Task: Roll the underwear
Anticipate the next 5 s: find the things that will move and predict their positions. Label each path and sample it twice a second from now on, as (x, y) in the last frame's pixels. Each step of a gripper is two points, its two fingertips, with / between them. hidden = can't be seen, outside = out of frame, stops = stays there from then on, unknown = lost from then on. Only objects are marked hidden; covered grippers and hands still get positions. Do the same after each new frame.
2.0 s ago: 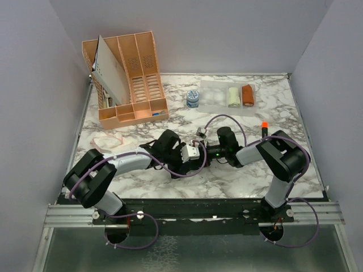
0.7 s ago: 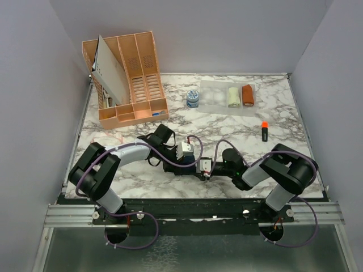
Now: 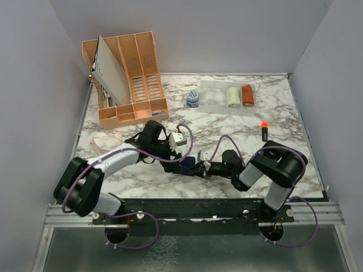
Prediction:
robot's left gripper: (177, 156)/(182, 169) (168, 150)/(180, 156) (163, 161)/(174, 157) (162, 169)/(172, 159) (159, 170)/(162, 157) (163, 176)/(174, 161) (170, 172)/(177, 162) (175, 165)/(176, 163) stops
robot's right gripper: (187, 171)/(187, 171) (182, 172)/(182, 172) (183, 173)/(183, 173) (184, 171)/(184, 171) (186, 170)/(186, 170) (186, 169)/(186, 168) (185, 168)/(185, 168) (184, 168)/(186, 167) (182, 175)/(186, 164) (181, 175)/(184, 164) (180, 170)/(182, 165)

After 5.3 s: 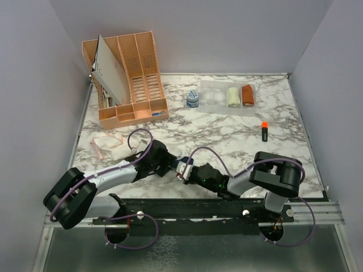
robot's left gripper: (169, 168)/(175, 158) (167, 168)/(176, 155) (174, 165)/(176, 162) (175, 163)/(176, 163) (175, 164)/(176, 163) (172, 166)/(179, 157) (174, 164)/(184, 153) (180, 161)/(180, 160) (181, 161)/(182, 161) (181, 161)/(181, 161) (164, 159)/(173, 150)
robot's right gripper: (180, 168)/(181, 168) (179, 171)/(180, 170) (181, 171)/(183, 170) (182, 168)/(186, 159) (181, 174)/(184, 164) (185, 169)/(185, 168) (186, 168)/(186, 167) (188, 168)/(190, 165) (186, 171)/(191, 158) (184, 171)/(187, 161) (187, 159)/(188, 158)

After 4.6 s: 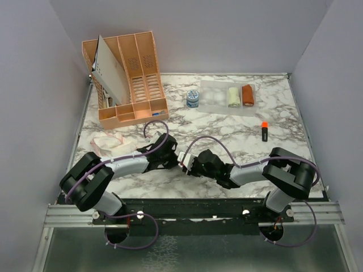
white underwear with pink trim: (113, 146) (113, 146) (113, 146) (113, 146) (113, 146) (113, 146) (113, 146) (114, 146) (116, 147) (128, 147) (189, 161)
robot's left gripper: (181, 161)/(181, 161) (160, 156)/(169, 146) (150, 152)/(160, 141) (146, 147)/(159, 138) (144, 149)/(158, 140) (143, 149)/(156, 140) (142, 149)/(155, 140) (133, 147)/(148, 137) (107, 152)/(119, 136) (132, 149)/(132, 149) (178, 159)/(187, 160)
robot's right gripper: (185, 167)/(186, 162) (190, 155)/(191, 153) (202, 119)/(204, 118) (218, 96)/(220, 96) (224, 94)/(226, 94) (218, 97)/(221, 96) (215, 95)/(226, 93) (212, 84)/(224, 82) (199, 115)/(209, 115) (204, 135)/(212, 134) (216, 131)/(228, 132)

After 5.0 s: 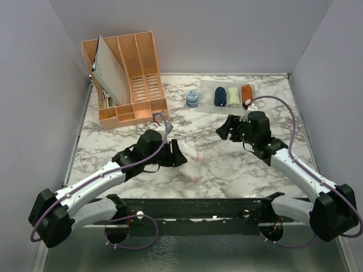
white underwear with pink trim: (189, 162) (193, 169) (195, 168) (193, 157) (181, 136) (178, 131) (170, 136) (182, 160) (195, 154) (198, 150) (199, 150)
robot's left gripper: (178, 159)/(187, 160) (155, 170)/(171, 166) (172, 175)/(180, 172) (181, 149)/(181, 149) (166, 123)/(166, 123) (163, 114)/(163, 114) (168, 110)/(168, 110) (191, 133)/(191, 133) (210, 120)/(211, 120) (204, 122)/(218, 122) (162, 126)/(178, 123)
robot's right gripper: (216, 131)/(228, 131) (203, 158)/(212, 157) (193, 156)/(193, 155) (194, 132)/(194, 132) (196, 120)/(196, 120) (197, 122)/(197, 122) (176, 124)/(176, 124) (196, 128)/(205, 128) (219, 151)/(228, 153) (206, 173)/(215, 174) (183, 162)/(185, 162)

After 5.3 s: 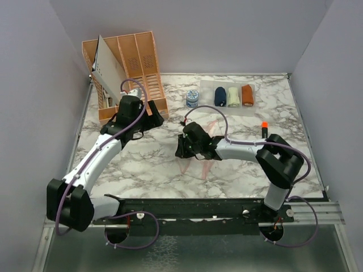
white underwear with pink trim: (199, 150) (199, 150) (175, 171) (176, 176) (176, 176) (178, 175) (187, 166) (191, 163) stops
robot's left gripper: (147, 124)/(163, 120) (138, 127)/(155, 122) (131, 129)/(149, 122) (146, 135)/(163, 133) (153, 149)/(170, 150) (155, 153)/(165, 153) (162, 150)/(162, 150) (149, 152)/(164, 146) (160, 135)/(174, 135) (165, 145)/(175, 147) (168, 143)/(169, 143)
robot's right gripper: (176, 154)/(179, 154) (174, 153)/(176, 153) (174, 198)/(175, 197) (183, 177)/(194, 170) (208, 176)/(220, 178) (208, 175)/(208, 175) (213, 149)/(213, 149) (218, 142)/(218, 142) (221, 141)/(222, 141) (220, 142)/(220, 142) (219, 142)/(219, 142)

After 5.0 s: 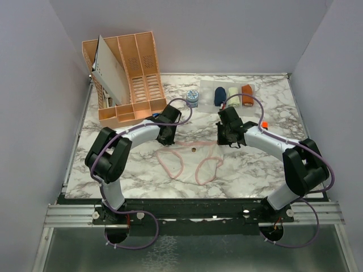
white underwear with pink trim: (191, 162) (195, 157) (202, 152) (203, 154) (203, 164) (204, 166) (204, 166) (204, 166) (204, 166) (202, 163) (196, 157)
robot's left gripper: (168, 143)/(169, 143) (167, 142)/(170, 143) (169, 140)/(180, 142) (179, 144)/(179, 144) (176, 180)/(187, 182) (161, 157)/(177, 157) (169, 157)/(182, 159) (178, 158)/(184, 160) (181, 161)/(182, 161) (175, 157)/(175, 157) (163, 144)/(163, 144)
robot's right gripper: (219, 142)/(219, 142) (220, 141)/(221, 141) (228, 138)/(228, 138) (225, 140)/(225, 140) (220, 139)/(220, 139) (218, 139)/(218, 139) (217, 140)/(217, 140) (217, 141)/(217, 141) (217, 142)/(217, 142) (219, 136)/(219, 136) (223, 132)/(223, 132)

